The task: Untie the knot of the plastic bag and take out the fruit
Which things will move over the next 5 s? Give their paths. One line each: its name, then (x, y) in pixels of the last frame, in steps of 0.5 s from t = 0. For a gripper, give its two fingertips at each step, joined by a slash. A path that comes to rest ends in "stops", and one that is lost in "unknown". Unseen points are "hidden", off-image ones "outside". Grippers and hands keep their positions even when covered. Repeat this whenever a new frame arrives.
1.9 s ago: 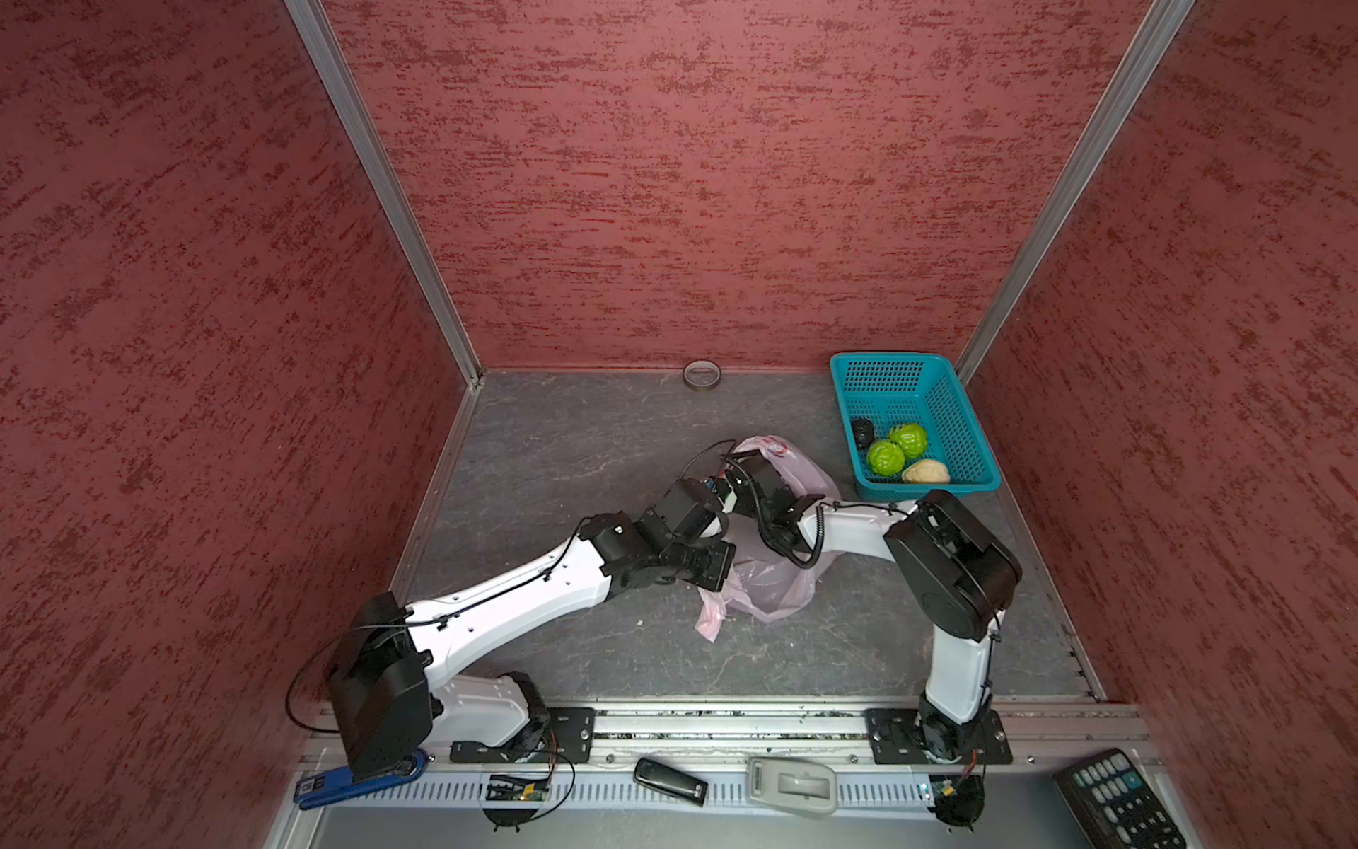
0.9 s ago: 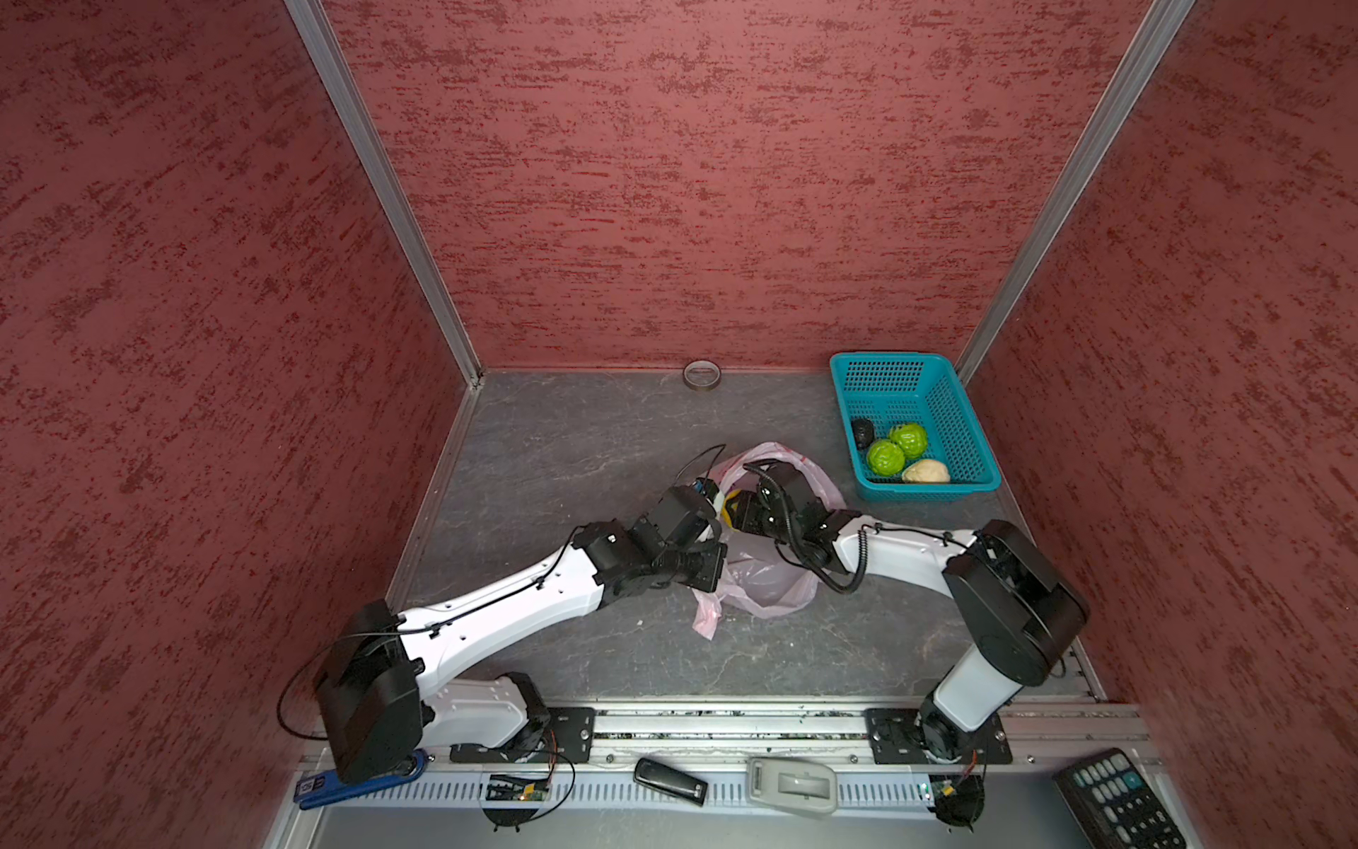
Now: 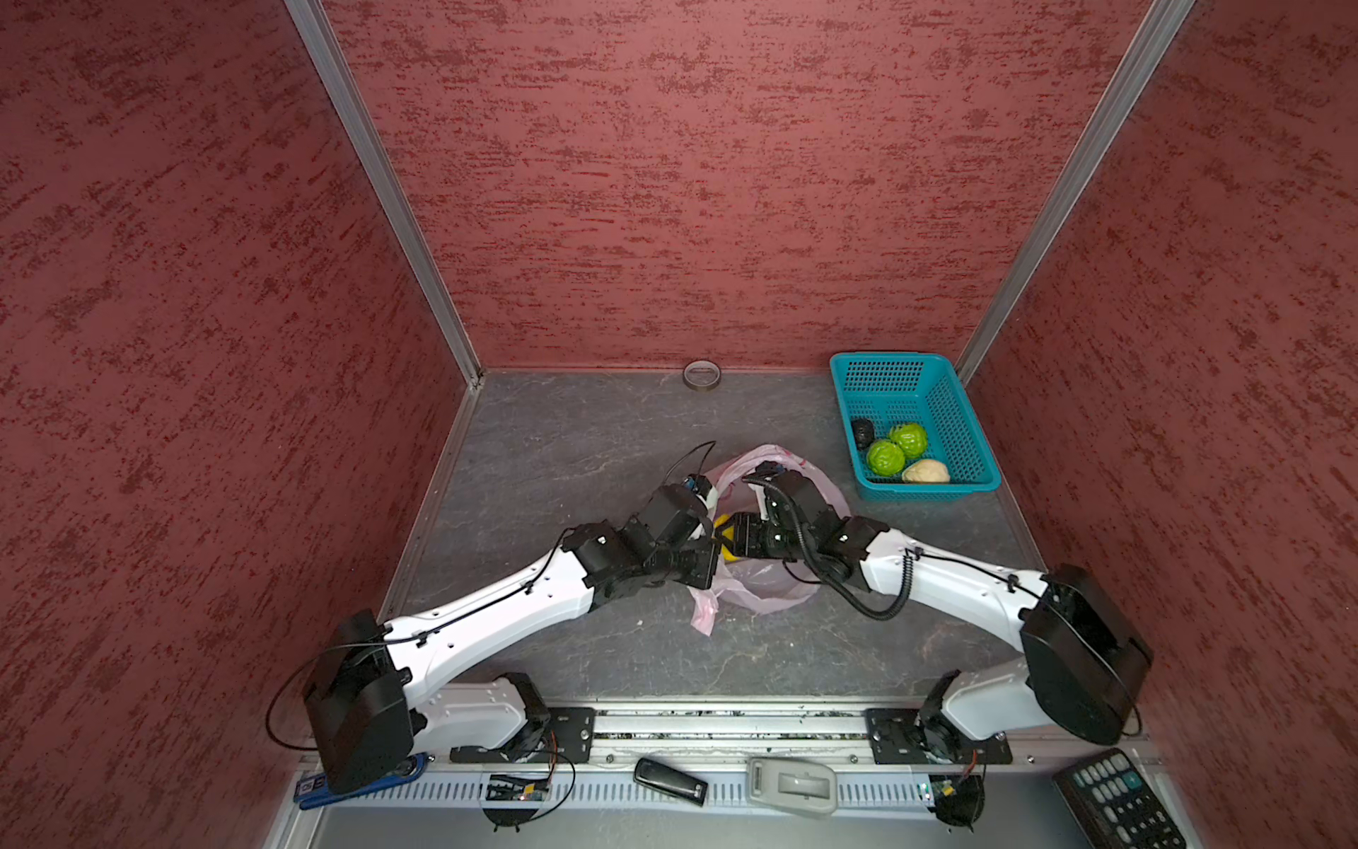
pink plastic bag: (770, 533) (772, 533) (774, 537) (771, 557) (758, 586) stops
yellow fruit: (730, 537) (746, 518) (789, 472) (859, 431) (877, 413) (878, 424) (880, 426) hidden hidden (895, 433) (893, 433)
orange fruit: hidden hidden hidden (696, 562) (682, 582) stops
dark green fruit: hidden hidden hidden (787, 505) (783, 535) hidden hidden hidden hidden hidden hidden
robot's left gripper: (715, 556)/(716, 556) (712, 553)/(712, 553) (711, 562)/(711, 562) (706, 588)/(706, 588) (685, 618)/(685, 618) (670, 629)/(670, 629) (665, 625)/(665, 625) (664, 620)/(665, 620) (666, 613)/(666, 614) stops
robot's right gripper: (716, 533)/(739, 534) (729, 523)/(753, 524) (780, 463)/(803, 470) (854, 420)/(877, 433) (879, 403)/(901, 417) (875, 402)/(900, 416) (873, 399)/(905, 417) (885, 408)/(921, 427) (829, 437)/(867, 448) (755, 511)/(791, 509) (714, 574)/(748, 563)

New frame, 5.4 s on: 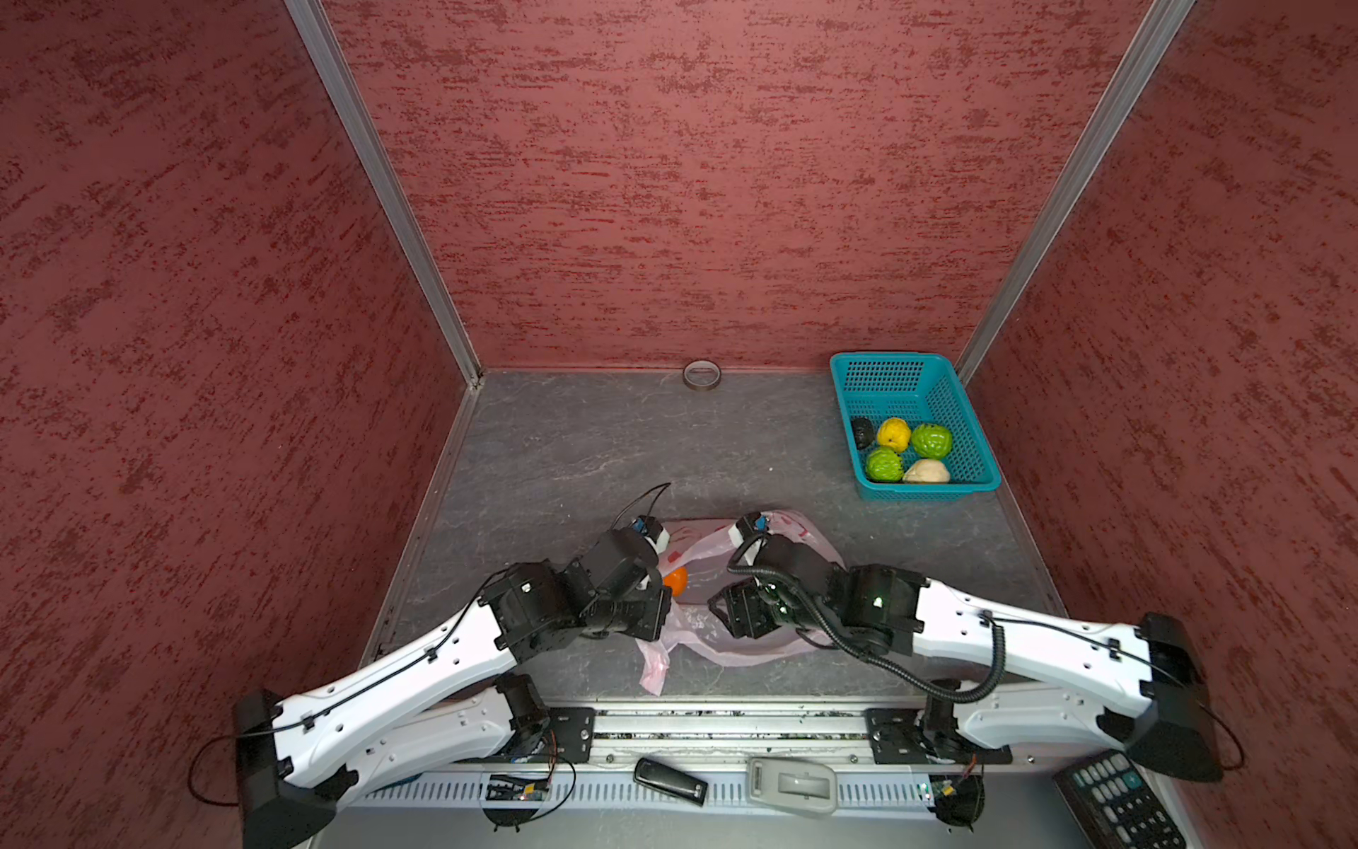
pink plastic bag: (751, 590) (748, 586) (745, 586) (737, 590) (726, 587) (720, 586) (717, 585) (709, 582) (708, 580) (722, 582) (727, 584)
robot's left gripper: (668, 607)/(669, 608) (675, 594)/(675, 594) (680, 596)/(680, 597) (671, 613)/(671, 613) (658, 616)/(659, 616) (648, 621)/(649, 621) (653, 620)/(653, 620) (652, 621)/(652, 621) (642, 628)/(642, 628) (664, 623)/(664, 623) (667, 622)/(667, 622)
robot's right gripper: (708, 607)/(741, 592) (706, 627)/(737, 608) (694, 623)/(727, 608) (674, 575)/(717, 569) (655, 572)/(699, 569) (642, 562)/(687, 561) (668, 562)/(715, 561) (629, 562)/(671, 560) (624, 566)/(667, 559) (690, 566)/(729, 564) (697, 562)/(723, 559)

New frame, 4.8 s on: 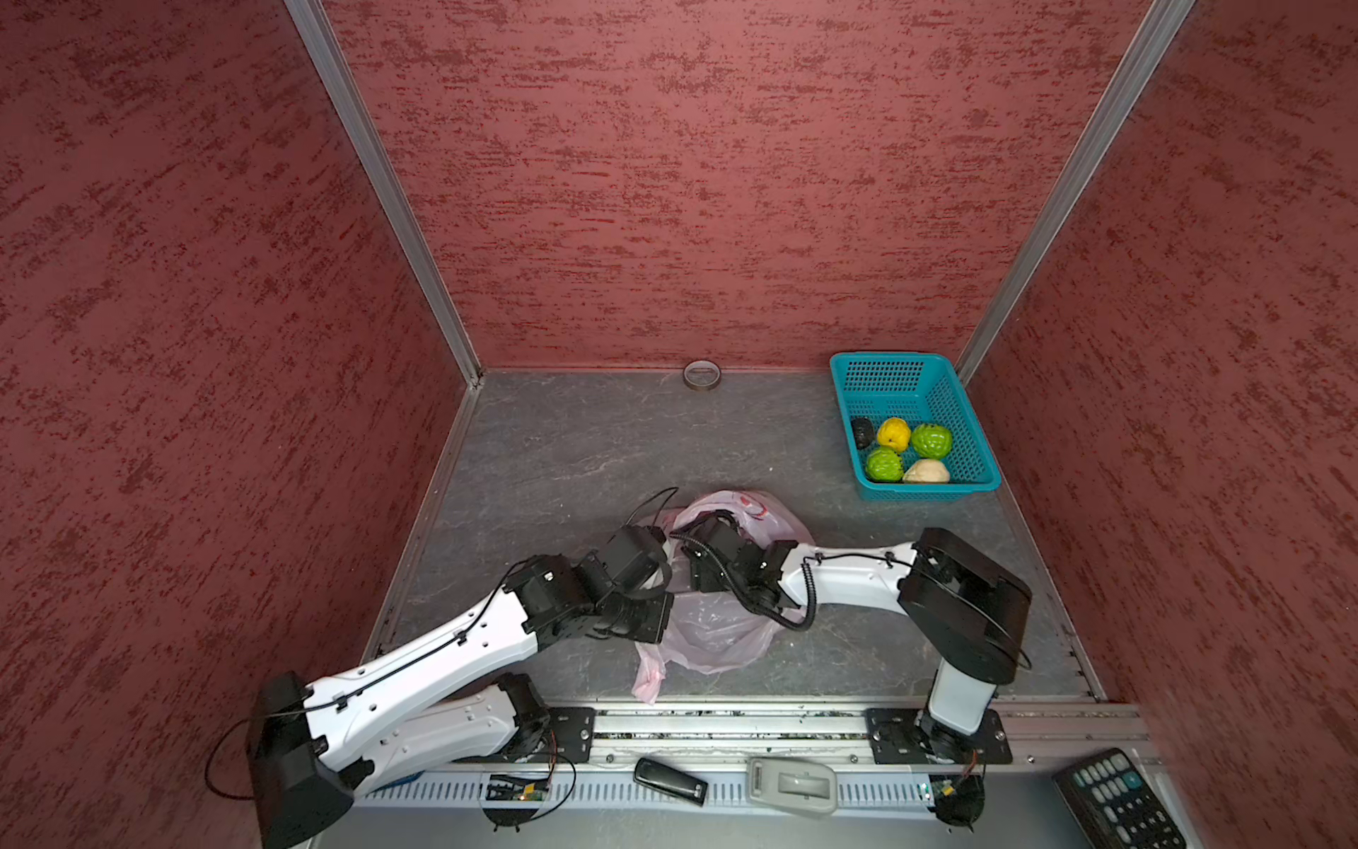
pink plastic bag: (726, 584) (728, 584) (741, 577) (757, 564) (769, 550) (784, 544) (806, 549) (812, 568) (808, 573) stops
orange fruit: hidden hidden (726, 567) (756, 558) (794, 541) (862, 479) (919, 435) hidden hidden (857, 405) (857, 405)
dark green fruit: hidden hidden hidden hidden (786, 499) (789, 492) hidden (821, 513) (818, 521) stops
robot's left gripper: (666, 622)/(666, 622) (669, 621)/(670, 621) (690, 612)/(691, 612) (731, 592)/(731, 592) (749, 581)/(749, 581) (774, 570)/(774, 571) (817, 600)/(817, 601) (806, 617)/(806, 617) (786, 623)/(787, 623) (772, 613)/(772, 613) (767, 605)/(767, 605)
robot's right gripper: (693, 565)/(728, 562) (701, 565)/(723, 563) (716, 581)/(738, 577) (735, 583)/(757, 579) (769, 562)/(791, 560) (848, 487)/(872, 494) (893, 438)/(915, 450) (882, 424)/(901, 435) (864, 394)/(895, 411) (867, 401)/(903, 418) (815, 470)/(851, 478)

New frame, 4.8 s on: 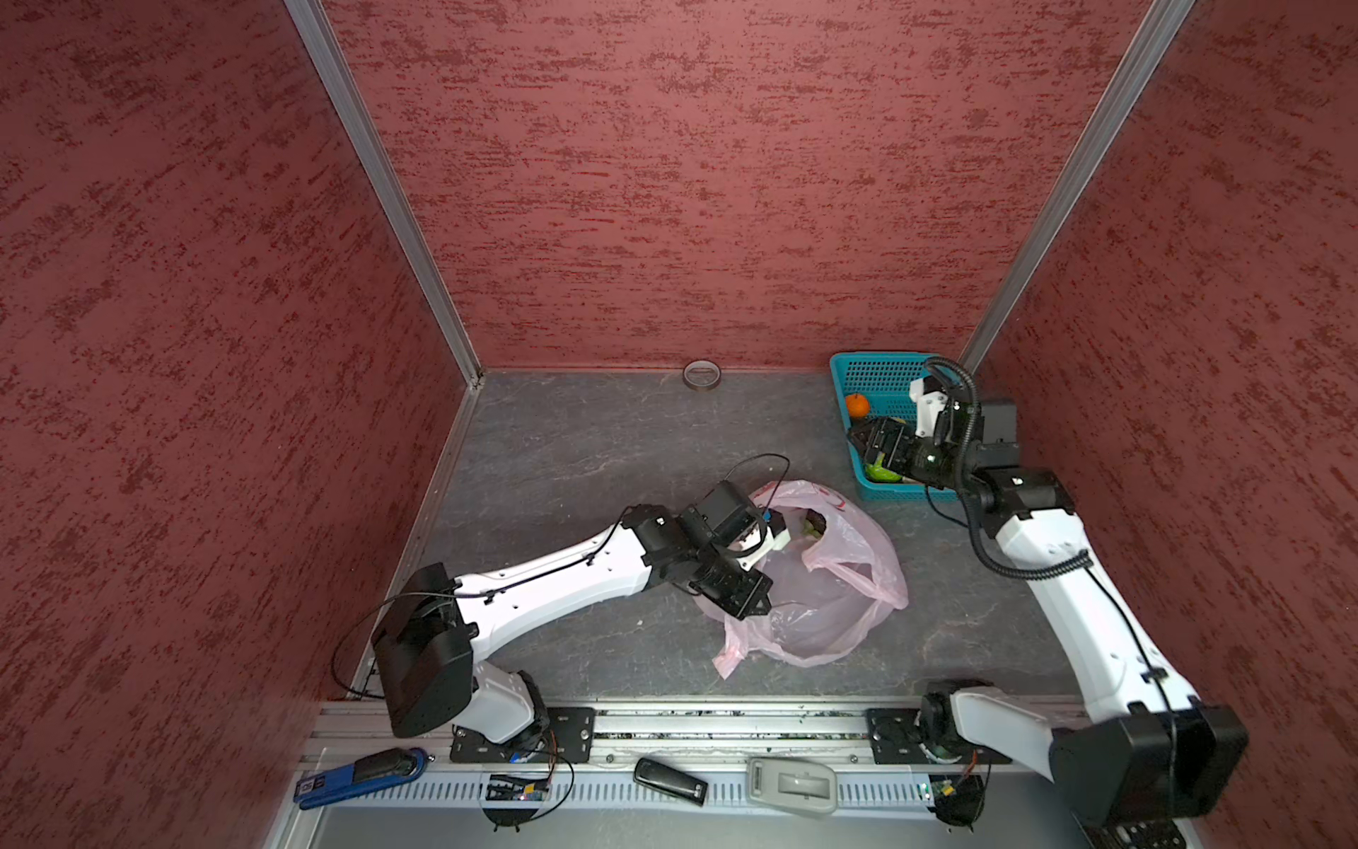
pink plastic bag: (802, 573) (799, 571) (791, 574) (789, 577) (789, 584) (792, 576) (790, 568) (781, 565) (771, 563) (797, 570) (828, 574)
robot's left gripper: (768, 610)/(768, 610) (760, 601)/(760, 601) (748, 607)/(748, 607) (737, 614)/(737, 614) (724, 609)/(724, 609) (728, 599)/(728, 599) (729, 597)/(729, 597) (725, 594)/(726, 595) (695, 590)/(695, 590) (685, 581)/(686, 581) (739, 574)/(739, 574)
robot's right gripper: (847, 433)/(884, 445) (794, 509)/(827, 516) (760, 567)/(795, 573) (754, 547)/(789, 556) (828, 582)/(865, 600) (790, 581)/(830, 593) (742, 554)/(783, 565) (712, 540)/(752, 552) (723, 539)/(765, 555) (779, 563)/(823, 587) (822, 588)/(870, 614)

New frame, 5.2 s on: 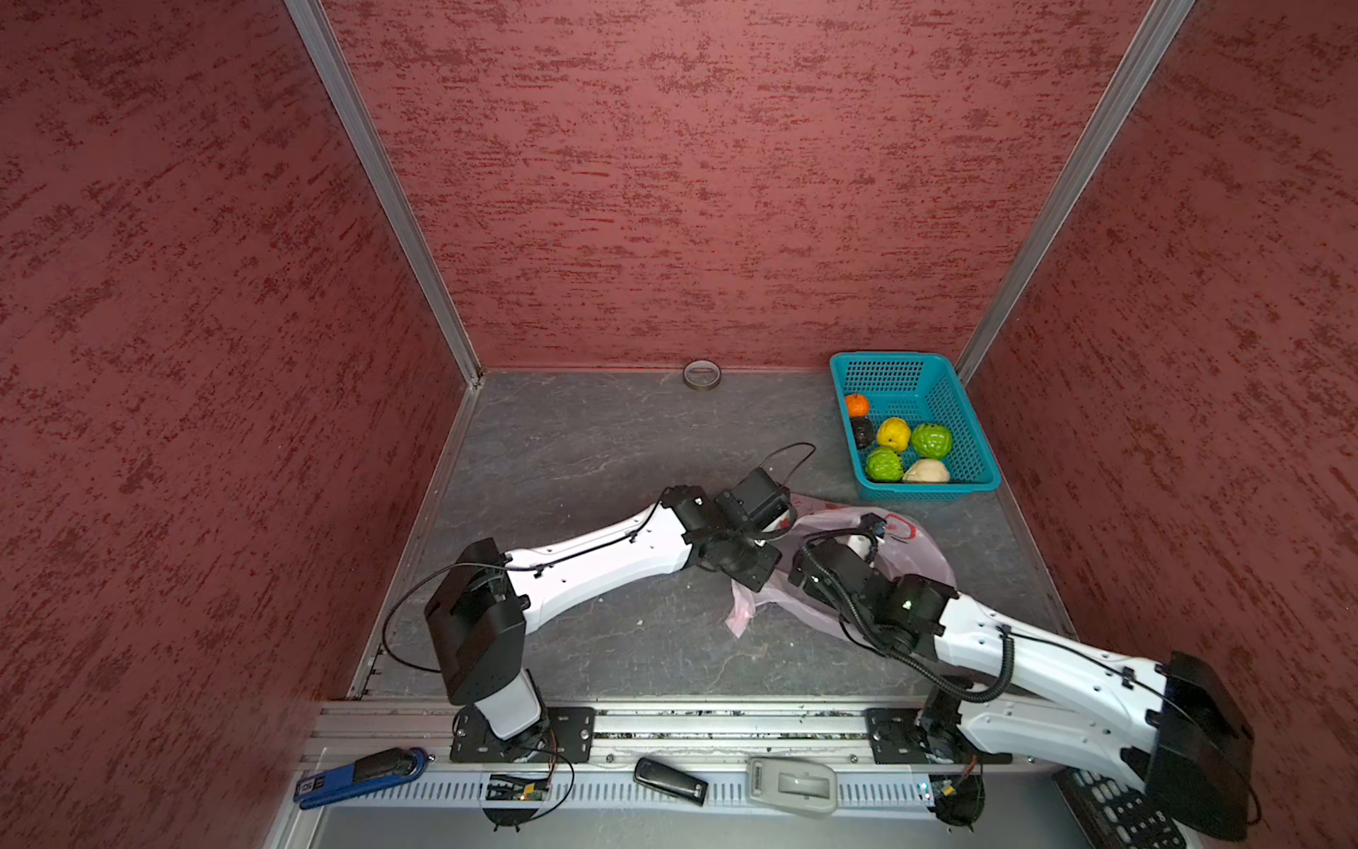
pink plastic bag: (840, 573) (844, 572) (840, 562) (829, 559) (826, 562) (823, 566) (822, 565) (831, 574) (836, 583) (813, 569) (785, 552)
robot's left gripper: (758, 568)/(759, 568) (768, 576)/(769, 576) (771, 580)/(771, 580) (748, 565)/(772, 582) (743, 510)/(788, 535) (759, 520)/(799, 548) (769, 525)/(769, 525) (769, 533)/(769, 533) (762, 551)/(762, 552) (759, 544)/(759, 544) (731, 551)/(732, 551)
robot's right gripper: (795, 558)/(843, 581) (789, 533)/(830, 560) (781, 517)/(817, 544) (773, 512)/(810, 539) (775, 525)/(812, 551) (777, 528)/(813, 554) (779, 531)/(815, 557) (823, 569)/(865, 599) (805, 549)/(848, 573) (758, 529)/(795, 550) (724, 516)/(761, 534)

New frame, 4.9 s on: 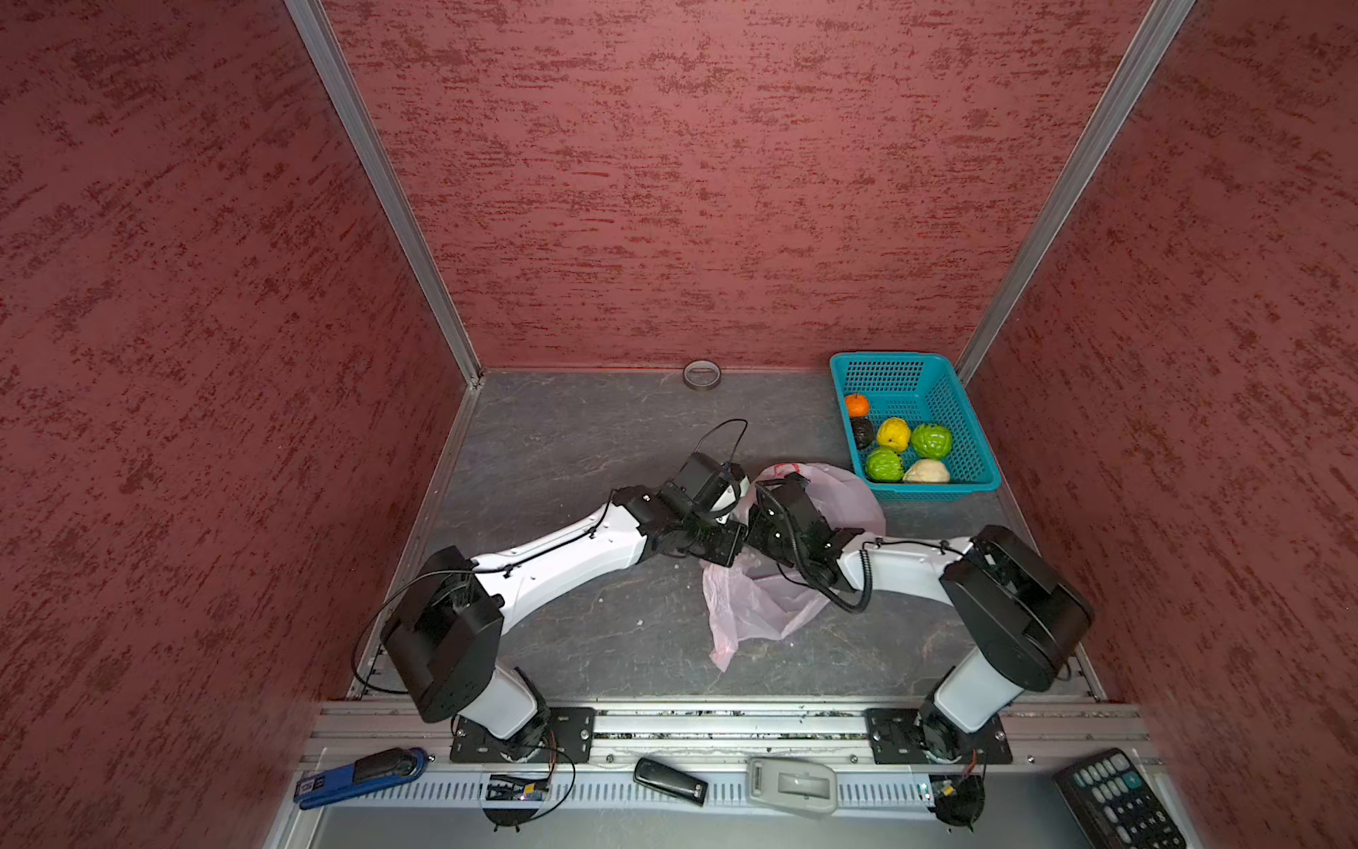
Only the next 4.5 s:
dark green fruit: hidden hidden (738, 531) (760, 545) (758, 548) (755, 549) (755, 548) (754, 549) stops
robot's left gripper: (741, 548)/(741, 549) (711, 545)/(712, 545) (711, 551)/(712, 551) (736, 564)/(737, 564) (736, 572)/(736, 572) (730, 575)/(730, 575) (730, 574)/(730, 574) (727, 579)/(727, 579) (718, 585)/(719, 585) (720, 569)/(720, 569)
robot's right gripper: (726, 518)/(763, 537) (728, 513)/(767, 532) (722, 512)/(764, 528) (741, 518)/(786, 531) (733, 530)/(770, 547) (733, 530)/(766, 551) (730, 531)/(760, 550) (730, 539)/(754, 554) (747, 542)/(770, 557) (749, 544)/(773, 557)

